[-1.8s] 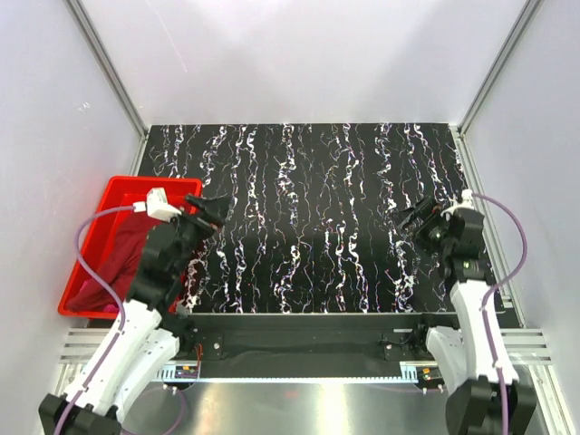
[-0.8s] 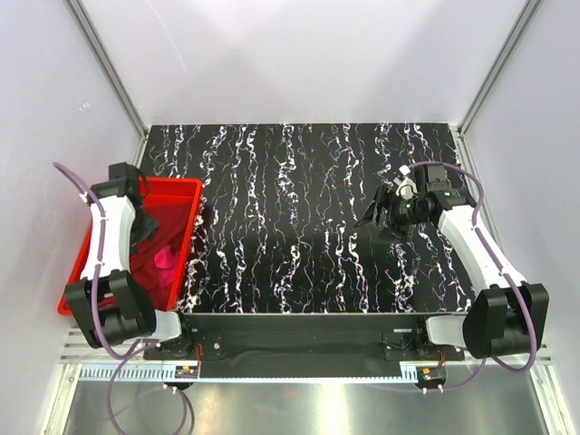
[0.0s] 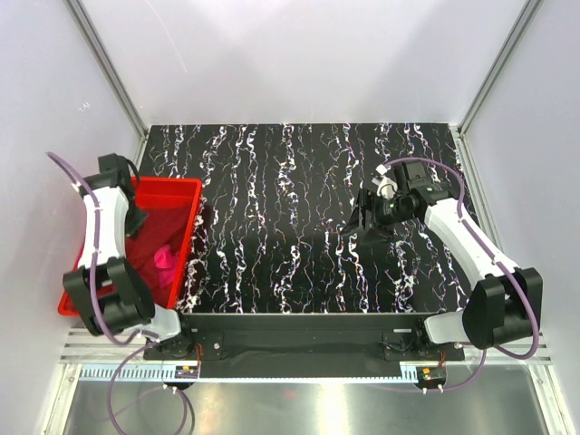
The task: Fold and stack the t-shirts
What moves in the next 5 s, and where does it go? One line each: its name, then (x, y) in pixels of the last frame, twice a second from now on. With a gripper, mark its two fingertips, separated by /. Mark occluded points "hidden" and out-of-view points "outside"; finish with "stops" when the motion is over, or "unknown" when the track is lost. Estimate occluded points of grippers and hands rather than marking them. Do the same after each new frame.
dark red t-shirt: (134, 257) (159, 183) (232, 182) (297, 214) (295, 210) (288, 200) (285, 223) (305, 238) (314, 239) (314, 239) (319, 232)
left gripper: (139, 227)/(133, 232) (139, 133)/(136, 142) (202, 139)/(201, 164) (264, 191)/(263, 227) (251, 191)/(249, 215) (238, 174)/(237, 184) (241, 159)/(240, 164) (265, 158)/(255, 171) (275, 218)/(257, 227) (272, 277)/(252, 276) (266, 253)/(259, 253)
right gripper: (342, 232)/(362, 242) (336, 234)/(359, 241) (334, 222)/(359, 230) (329, 207)/(353, 216) (322, 198)/(339, 206) (333, 184)/(341, 189) (344, 204)/(348, 207) (359, 213)/(377, 223) (358, 242)/(381, 255) (353, 275)/(372, 284) (373, 264)/(381, 267)

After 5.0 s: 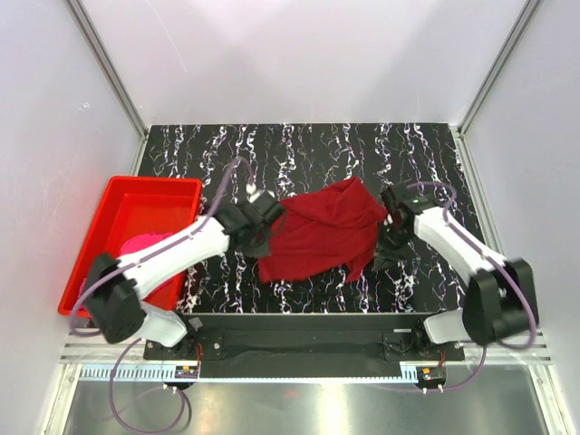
dark red t-shirt: (319, 232) (316, 224) (315, 226) (314, 231) (319, 236) (323, 236) (325, 235) (325, 235) (314, 217) stops
left gripper: (266, 255)/(259, 255) (269, 213)/(263, 214) (252, 227)/(245, 228) (255, 239)/(241, 238) (260, 258)/(238, 256) (255, 270)/(235, 268) (261, 266)/(246, 266) (259, 255)/(251, 256) (233, 209)/(226, 211) (265, 265)/(256, 266) (263, 268)/(254, 269)
right gripper: (374, 265)/(382, 267) (345, 257)/(364, 266) (359, 254)/(372, 259) (361, 256)/(372, 256) (343, 260)/(364, 263) (338, 258)/(363, 263) (340, 257)/(364, 263) (356, 254)/(371, 259) (377, 202)/(388, 206) (339, 234)/(361, 242) (350, 232)/(369, 245)

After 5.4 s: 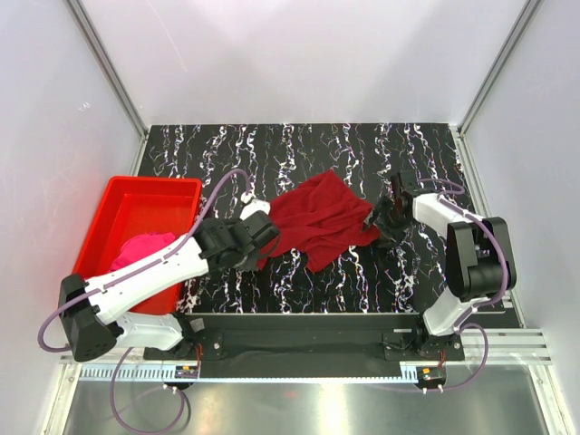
dark red t-shirt: (315, 220) (317, 213) (318, 209) (313, 223) (295, 195) (292, 155) (289, 185) (310, 232) (333, 218) stops
left gripper: (258, 266)/(249, 267) (241, 235)/(234, 238) (228, 210)/(222, 214) (239, 227)/(232, 229) (198, 164)/(193, 170) (173, 130)/(170, 136) (147, 156)/(146, 163) (193, 177)/(186, 182) (233, 183)/(218, 186) (234, 221)/(214, 223) (243, 237)/(221, 239)
right gripper: (364, 227)/(379, 244) (372, 191)/(379, 199) (365, 163)/(370, 167) (329, 210)/(336, 210) (373, 133)/(379, 138) (390, 90)/(396, 96) (406, 127)/(411, 133) (403, 161)/(410, 170) (409, 163)/(422, 178) (397, 196)/(415, 212) (382, 222)/(399, 235)

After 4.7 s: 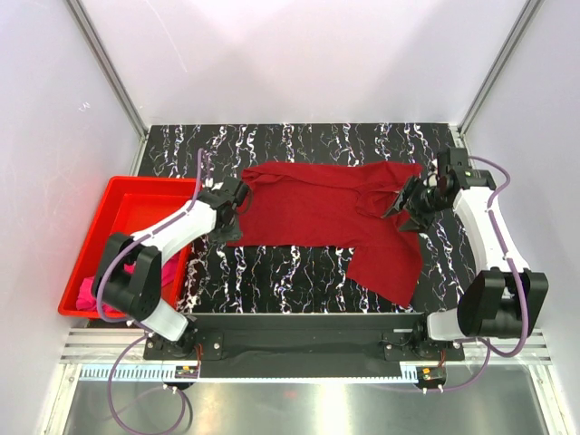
left gripper: (239, 238)/(219, 240) (245, 236)/(223, 238) (246, 233)/(225, 236) (245, 232)/(225, 235) (245, 235)/(224, 237) (243, 233)/(225, 237) (240, 230)/(226, 233) (238, 224)/(229, 226) (239, 221)/(231, 223) stops
right gripper: (383, 217)/(401, 229) (382, 225)/(398, 239) (382, 230)/(398, 242) (386, 246)/(403, 259) (386, 249)/(403, 264) (386, 251)/(402, 265) (386, 259)/(400, 268) (383, 249)/(391, 253) (381, 256)/(391, 265) (379, 263)/(391, 277) (371, 262)/(383, 273)

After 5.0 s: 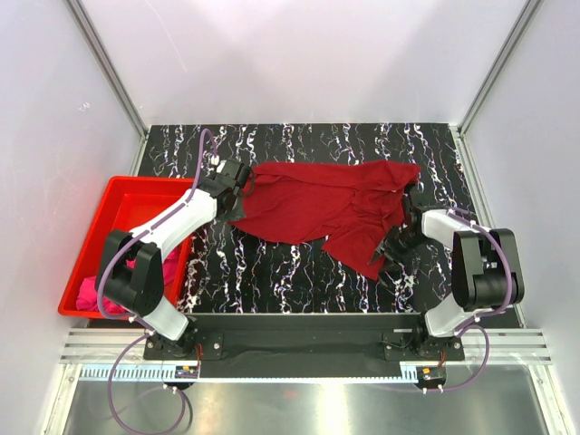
dark red t-shirt: (331, 208) (331, 206) (332, 134) (333, 81) (332, 119) (314, 95) (321, 54) (310, 163) (308, 199) (308, 219) (309, 211)
left gripper: (240, 217)/(232, 220) (239, 216)/(231, 218) (209, 113)/(204, 117) (183, 25)/(182, 32) (179, 15)/(180, 22) (184, 18)/(183, 25) (172, 37)/(172, 44) (197, 180)/(196, 185) (205, 228)/(202, 234) (209, 253)/(205, 259) (207, 241)/(201, 248)
right gripper: (371, 262)/(382, 273) (381, 253)/(387, 258) (446, 126)/(449, 133) (499, 19)/(500, 28) (494, 14)/(496, 21) (488, 8)/(492, 15) (499, 25)/(503, 33) (430, 182)/(435, 186) (414, 237)/(419, 242) (405, 259)/(410, 264) (402, 226)/(407, 230)

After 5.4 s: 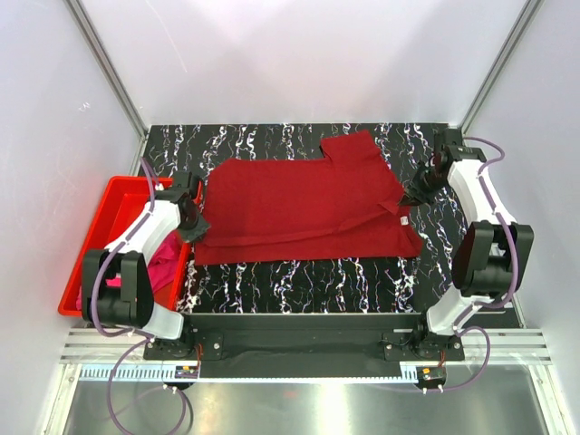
dark red t-shirt: (310, 205) (310, 204) (310, 204) (310, 204) (310, 204) (310, 204) (317, 207) (338, 215) (343, 217) stops
left gripper: (205, 233)/(198, 239) (208, 227)/(200, 233) (210, 225)/(200, 232) (212, 225)/(199, 233) (221, 218)/(196, 231) (238, 224)/(209, 235) (249, 230)/(219, 238) (260, 240)/(231, 243) (255, 257)/(232, 258) (249, 264)/(227, 268) (245, 267)/(223, 274)
right gripper: (400, 201)/(404, 204) (401, 200)/(405, 203) (400, 199)/(405, 202) (398, 198)/(403, 201) (395, 183)/(404, 192) (388, 208)/(401, 220) (400, 237)/(410, 248) (402, 229)/(418, 244) (375, 232)/(384, 239) (367, 224)/(379, 231) (365, 214)/(383, 224)

